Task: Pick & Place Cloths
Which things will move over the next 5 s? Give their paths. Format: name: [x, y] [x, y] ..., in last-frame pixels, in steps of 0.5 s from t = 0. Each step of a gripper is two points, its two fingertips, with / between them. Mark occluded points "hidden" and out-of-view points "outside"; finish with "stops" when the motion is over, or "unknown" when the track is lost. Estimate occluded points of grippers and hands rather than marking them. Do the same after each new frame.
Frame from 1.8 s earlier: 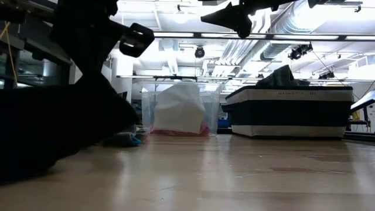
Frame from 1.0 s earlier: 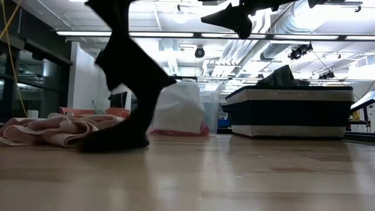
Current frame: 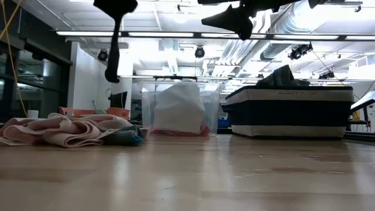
black sock: [115, 15] [109, 38] [103, 62] [97, 85] [106, 94] [93, 104] [90, 110] [91, 112] stops
robot's left gripper: outside [99, 4]/[99, 4] [94, 25]/[94, 25] [97, 53]/[97, 53] [108, 71]/[108, 71] [97, 95]/[97, 95] [87, 113]/[87, 113] [90, 112]/[90, 112] [88, 112]/[91, 114] [90, 97]/[94, 99] [104, 83]/[105, 80]

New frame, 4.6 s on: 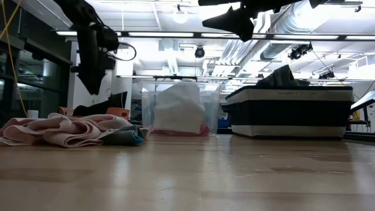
pale pink and white cloth: [97, 124] [97, 124] [97, 124] [97, 124] [99, 121] [100, 119] [100, 120] [99, 119] [98, 116] [103, 105] [126, 49]
robot's left gripper: [91, 95]/[95, 95] [106, 82]/[106, 79] [95, 99]/[89, 95] [96, 114]/[89, 113] [88, 126]/[81, 126] [83, 128]/[83, 128] [88, 118]/[88, 118] [109, 122]/[100, 124] [103, 131]/[102, 131] [110, 85]/[110, 85] [123, 29]/[123, 29]

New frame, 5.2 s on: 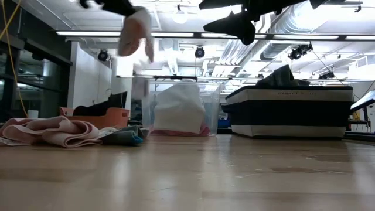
pale pink and white cloth: [135, 33] [157, 43] [168, 63] [172, 90] [173, 102] stops
white sock: [139, 88] [133, 119] [130, 131] [130, 131] [130, 131] [130, 131] [130, 131] [130, 131] [130, 131] [132, 132] [133, 132]
robot's left gripper: [138, 19]/[138, 19] [162, 21]/[162, 21] [164, 50]/[164, 50] [171, 82]/[171, 82] [173, 93]/[174, 93] [154, 64]/[160, 66] [107, 76]/[113, 73] [99, 111]/[109, 107] [106, 119]/[114, 119] [106, 132]/[113, 136] [106, 136]/[114, 139]

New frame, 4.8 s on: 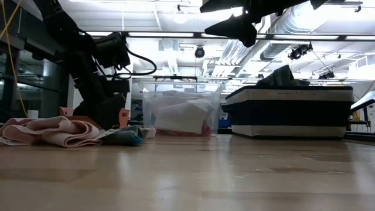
white sock: [134, 132] [132, 132] [130, 131] [129, 131] [129, 131] [128, 131] [115, 116] [115, 96] [102, 67] [94, 91] [92, 108]
robot's left gripper: [107, 135]/[115, 138] [101, 138]/[106, 141] [97, 141]/[97, 141] [97, 142]/[97, 142] [98, 142]/[98, 142] [101, 132]/[101, 132] [109, 101]/[109, 101] [111, 68]/[111, 68] [98, 36]/[98, 36] [101, 68]/[101, 68] [99, 100]/[99, 100]
robot's right gripper: [202, 12]/[206, 31] [202, 11]/[206, 31] [208, 28]/[212, 44] [237, 38]/[238, 55] [266, 52]/[264, 68] [275, 53]/[272, 69] stops

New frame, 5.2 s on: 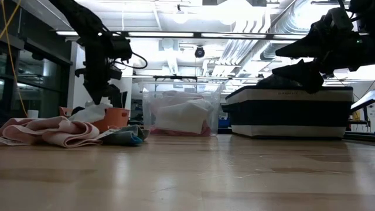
white sock: [91, 113] [94, 98] [98, 81] [119, 73] [108, 86] [98, 100] [94, 106] [96, 108] [97, 110] [94, 113] [94, 113]
robot's left gripper: [96, 103]/[96, 103] [98, 80]/[98, 80] [101, 55]/[101, 55] [113, 48]/[113, 48] [95, 68]/[95, 68] [91, 85]/[91, 85] [95, 110]/[95, 110] [93, 122]/[94, 122] [92, 105]/[101, 106] [85, 89]/[94, 89] [61, 89]/[69, 86]

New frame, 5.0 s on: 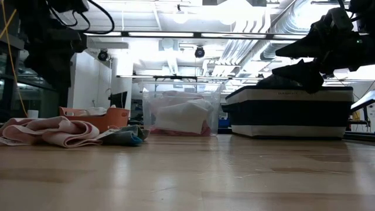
pink towel: [52, 132] [52, 132] [52, 133] [67, 116] [83, 98] [112, 75] [161, 44] [165, 28] [186, 40] [181, 61] [176, 83]
gray and blue sock: [124, 136] [124, 136] [124, 136] [124, 136] [125, 136] [131, 136] [146, 136] stops
robot's left gripper: [61, 89]/[69, 86] [32, 109]/[41, 103] [24, 126]/[33, 122] [26, 126]/[27, 126] [79, 68]/[79, 68] [131, 11]/[131, 11] outside outside outside [181, 36]/[181, 36] [175, 67]/[175, 67]

